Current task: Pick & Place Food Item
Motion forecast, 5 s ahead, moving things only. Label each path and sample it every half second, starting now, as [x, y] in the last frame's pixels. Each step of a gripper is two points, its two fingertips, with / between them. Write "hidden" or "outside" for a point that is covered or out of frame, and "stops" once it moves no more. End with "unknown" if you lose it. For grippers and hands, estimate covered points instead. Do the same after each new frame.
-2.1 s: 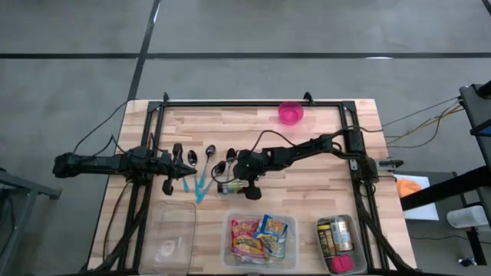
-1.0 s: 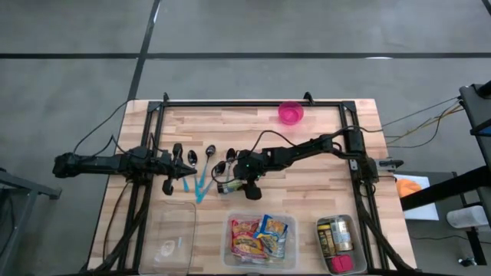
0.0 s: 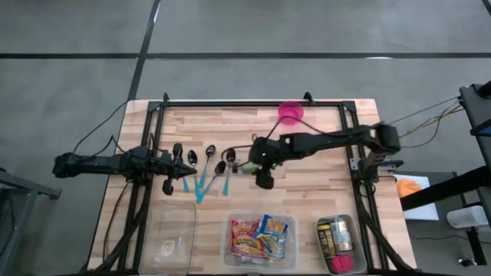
green spice jar with black lid: [247, 167] [285, 159] [319, 183] [336, 204] [352, 225] [359, 235] [356, 234] [352, 233] stops
robot's right gripper: [252, 174]/[253, 167] [289, 167]/[294, 160] [322, 190]/[329, 185] [345, 218]/[352, 214] [359, 235]/[367, 231] [364, 242]/[372, 237] [359, 241]/[368, 237] [353, 242]/[361, 238] [349, 245]/[359, 239] [346, 246]/[359, 238] [344, 248]/[362, 237]

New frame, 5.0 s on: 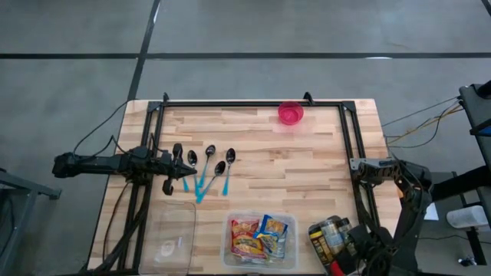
robot's right gripper: [344, 248]/[362, 237] [347, 243]/[365, 231] [348, 236]/[364, 223] [333, 203]/[346, 190] [321, 178]/[326, 167] [304, 172]/[307, 160] [296, 157]/[298, 143] [296, 150]/[296, 136] stops

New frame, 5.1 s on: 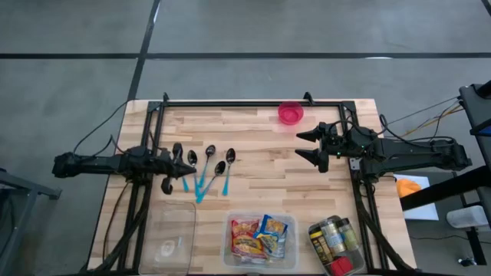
robot's left gripper: [196, 171]/[196, 171] [187, 162]/[187, 162] [189, 153]/[189, 153] [188, 150]/[188, 150] [178, 151]/[178, 151] [178, 160]/[185, 158] [176, 166]/[184, 166] [179, 171]/[186, 170] [181, 170]/[188, 168] [183, 169]/[183, 168] [184, 169]/[184, 169]

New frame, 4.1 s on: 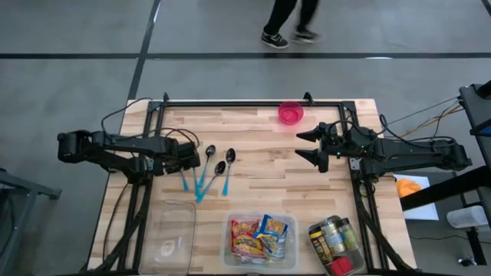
blue-handled spoon: [182, 173] [184, 170] [185, 167] [187, 163] [179, 182] [172, 203] [170, 228] [170, 233] [171, 233] [174, 236] [175, 236]
robot's left gripper: [181, 169]/[186, 168] [183, 169]/[183, 168] [185, 167]/[185, 167] [188, 158]/[188, 158] [185, 161]/[185, 161] [173, 194]/[173, 194] [174, 220]/[174, 220] [172, 227]/[172, 227] [173, 227]/[173, 227] [172, 227]/[176, 227] [165, 216]/[170, 215]

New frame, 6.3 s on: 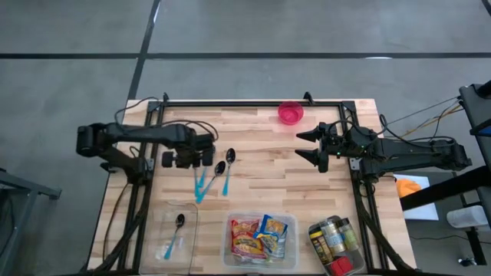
blue-handled spoon: [195, 172] [195, 172] [195, 172] [194, 172] [192, 172] [189, 172] [176, 196] [161, 222] [160, 238] [170, 238] [171, 240]
robot's left gripper: [189, 167]/[194, 167] [192, 168]/[197, 169] [193, 171]/[198, 171] [196, 171]/[198, 171] [197, 171]/[197, 171] [191, 169]/[191, 169] [184, 176]/[185, 176] [164, 216]/[164, 216] [164, 230]/[164, 230] [170, 232]/[171, 232] [170, 233]/[174, 233]

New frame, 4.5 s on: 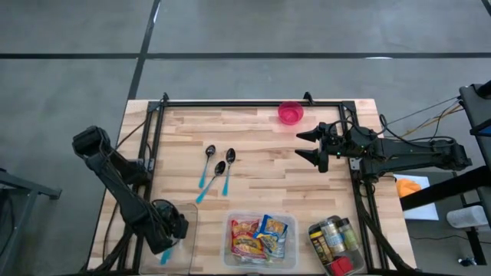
robot's left gripper: [170, 232]/[171, 232] [170, 233]/[174, 233] [166, 232]/[172, 233] [177, 201]/[181, 202] [191, 166]/[195, 166] [201, 162]/[207, 162] [205, 158]/[211, 159] [206, 155]/[212, 156] [207, 154]/[211, 154] [208, 156]/[209, 156] [204, 156]/[204, 156]

